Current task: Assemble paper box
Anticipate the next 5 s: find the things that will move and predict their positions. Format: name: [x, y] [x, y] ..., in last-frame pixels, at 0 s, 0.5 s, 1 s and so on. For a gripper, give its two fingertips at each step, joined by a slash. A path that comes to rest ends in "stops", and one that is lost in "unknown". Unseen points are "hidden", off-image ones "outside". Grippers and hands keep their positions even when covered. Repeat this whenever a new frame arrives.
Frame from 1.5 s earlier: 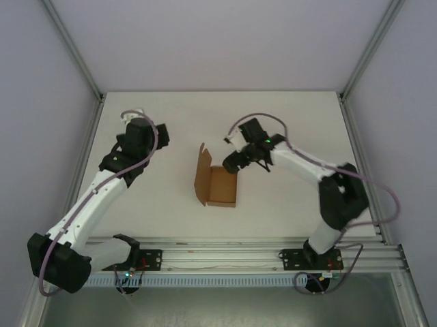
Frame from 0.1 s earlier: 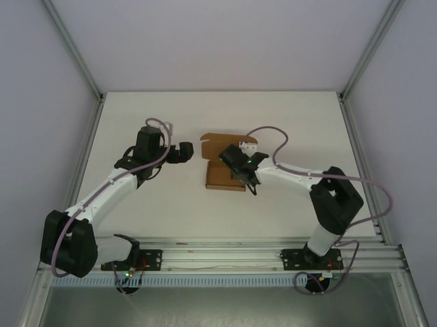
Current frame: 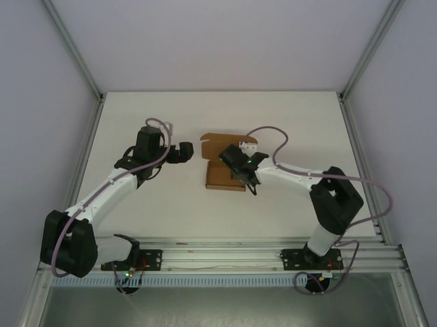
brown cardboard box: [227, 164] [228, 163] [228, 162] [227, 153] [228, 149] [229, 149] [227, 155] [226, 160] [225, 165] [225, 165] [231, 166]
left gripper: [188, 154]/[190, 146] [196, 152]/[198, 145] [203, 150]/[205, 145] [209, 144]/[212, 139] [213, 142]/[216, 138] [216, 149]/[218, 145] [215, 157]/[218, 153] [214, 152]/[216, 147] [213, 151]/[215, 146] [214, 159]/[214, 154] [218, 164]/[218, 159]
right gripper: [233, 177]/[230, 170] [240, 168]/[237, 161] [247, 158]/[244, 153] [245, 150]/[243, 144] [240, 147]/[239, 141] [238, 152]/[237, 147] [236, 160]/[235, 155] [236, 165]/[236, 159] [236, 168]/[235, 161] [237, 171]/[236, 165] [248, 182]/[247, 176]

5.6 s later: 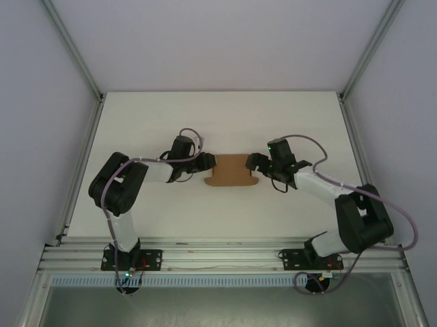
brown cardboard box: [231, 170] [228, 170] [226, 170] [227, 162] [237, 153] [236, 159] [236, 158] [233, 157] [229, 174] stops
left gripper: [214, 164]/[214, 159] [211, 163]/[211, 159] [209, 162]/[209, 158] [210, 148]/[210, 143] [207, 146]/[220, 175] [212, 143]/[222, 177] [218, 147]/[223, 170] [217, 150]/[221, 170] [218, 166]/[219, 184] stops
right gripper: [249, 167]/[249, 162] [250, 175]/[241, 165] [249, 174]/[237, 161] [249, 166]/[238, 153] [258, 159]/[247, 144] [258, 164]/[247, 149] [254, 165]/[247, 146] [275, 157]/[263, 135] [261, 159]/[259, 151] [253, 172]/[250, 167] [251, 171]/[249, 166]

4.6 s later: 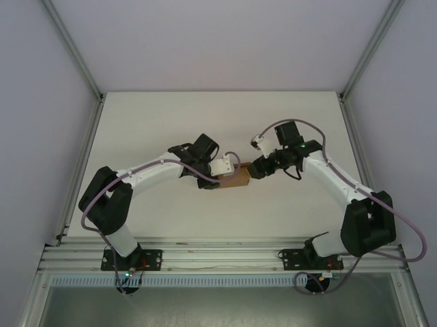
left gripper: [218, 168]/[220, 186] [218, 167]/[220, 185] [218, 167]/[220, 184] [218, 166]/[221, 184] [219, 165]/[221, 183] [219, 165]/[222, 183] [217, 165]/[218, 180] [214, 166]/[213, 177] [210, 167]/[208, 174] stops

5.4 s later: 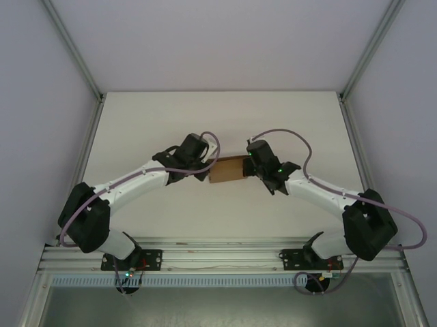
left gripper: [210, 168]/[208, 175] [211, 163]/[210, 170] [207, 158]/[206, 163] [208, 162]/[208, 168] [209, 167]/[209, 172] [211, 169]/[210, 175] [212, 170]/[211, 176] [216, 173]/[215, 179] [213, 164]/[212, 170] [210, 166]/[210, 171] [209, 172]/[209, 177]
right gripper: [245, 171]/[244, 164] [238, 173]/[237, 166] [236, 174]/[235, 167] [236, 174]/[234, 167] [237, 175]/[236, 169] [239, 169]/[238, 163] [241, 164]/[241, 159] [241, 165]/[240, 159] [241, 165]/[240, 160] [242, 167]/[241, 162] [243, 170]/[242, 164]

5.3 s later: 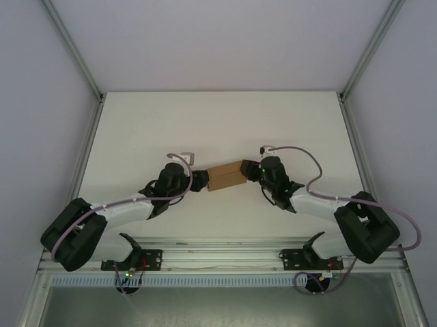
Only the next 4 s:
brown cardboard box: [226, 175] [225, 177] [225, 178] [225, 178] [228, 180] [231, 183] stops
left gripper: [208, 176]/[208, 181] [207, 162]/[207, 168] [197, 152]/[198, 159] [177, 150]/[182, 156] [154, 155]/[176, 154] [131, 160]/[170, 151] [125, 159]/[162, 150] [119, 159]/[154, 150] [115, 158]/[148, 149]
right gripper: [243, 171]/[242, 166] [238, 176]/[235, 169] [234, 183]/[231, 169] [232, 190]/[231, 166] [233, 197]/[234, 167] [234, 204]/[238, 168] [257, 183]/[270, 163] [281, 160]/[304, 159] [298, 145]/[327, 156]

